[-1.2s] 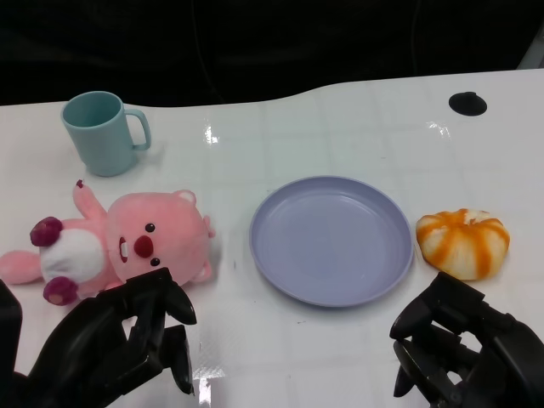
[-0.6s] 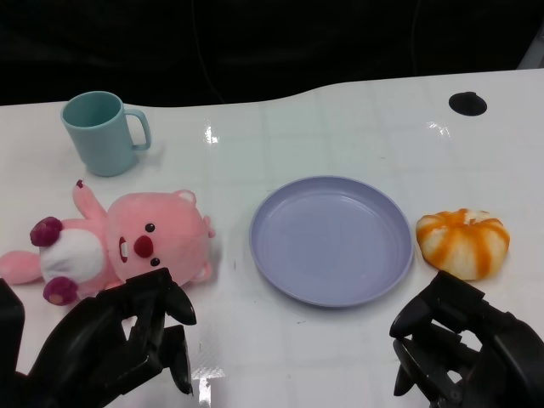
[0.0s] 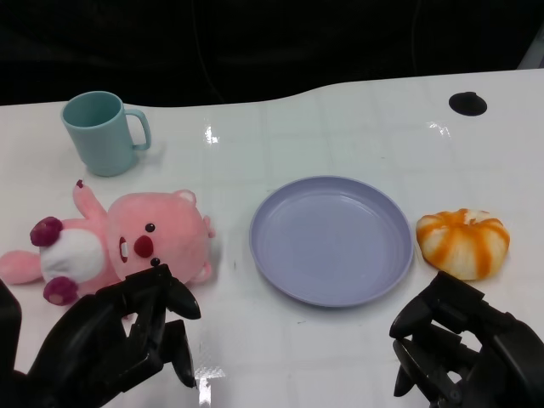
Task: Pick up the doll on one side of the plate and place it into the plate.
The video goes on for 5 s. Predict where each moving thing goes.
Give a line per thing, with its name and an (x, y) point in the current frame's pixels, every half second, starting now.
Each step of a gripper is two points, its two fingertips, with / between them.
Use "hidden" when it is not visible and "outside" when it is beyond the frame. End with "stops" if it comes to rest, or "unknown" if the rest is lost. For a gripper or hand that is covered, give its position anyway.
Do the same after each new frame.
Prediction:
pink plush doll: (121, 247) (121, 247) (121, 247) (121, 247) (121, 247) (120, 244) (118, 239) (116, 234) (113, 228) (115, 227) (132, 222)
left gripper: (193, 386)/(199, 317) (205, 343)/(207, 274) (170, 285)/(188, 218) (151, 275)/(159, 184) (128, 287)/(131, 179) (113, 284)/(121, 186) (103, 276)/(115, 193) (94, 268)/(108, 198) (90, 262)/(101, 201) (93, 260)/(102, 203) (119, 252)/(116, 194)

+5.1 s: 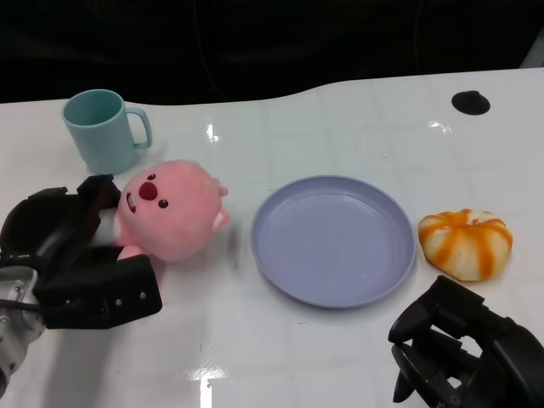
pink plush doll: (134, 221) (183, 187) (262, 186) (296, 197) (325, 207) (327, 211) (322, 220) stops
left gripper: (122, 251)/(118, 193) (169, 219)/(164, 154) (244, 216)/(247, 149) (276, 224)/(280, 160) (302, 231)/(308, 170) (309, 227)/(318, 165) (314, 224)/(322, 151) (300, 231)/(311, 163) (266, 239)/(283, 192) (228, 275)/(251, 232) (189, 354)/(215, 288)
right gripper: (395, 401)/(390, 339) (394, 403)/(389, 341) (386, 406)/(381, 346) (384, 406)/(378, 347) (382, 406)/(377, 348) (382, 406)/(377, 347) (382, 406)/(376, 347) (382, 406)/(375, 346) (379, 406)/(372, 345) stops

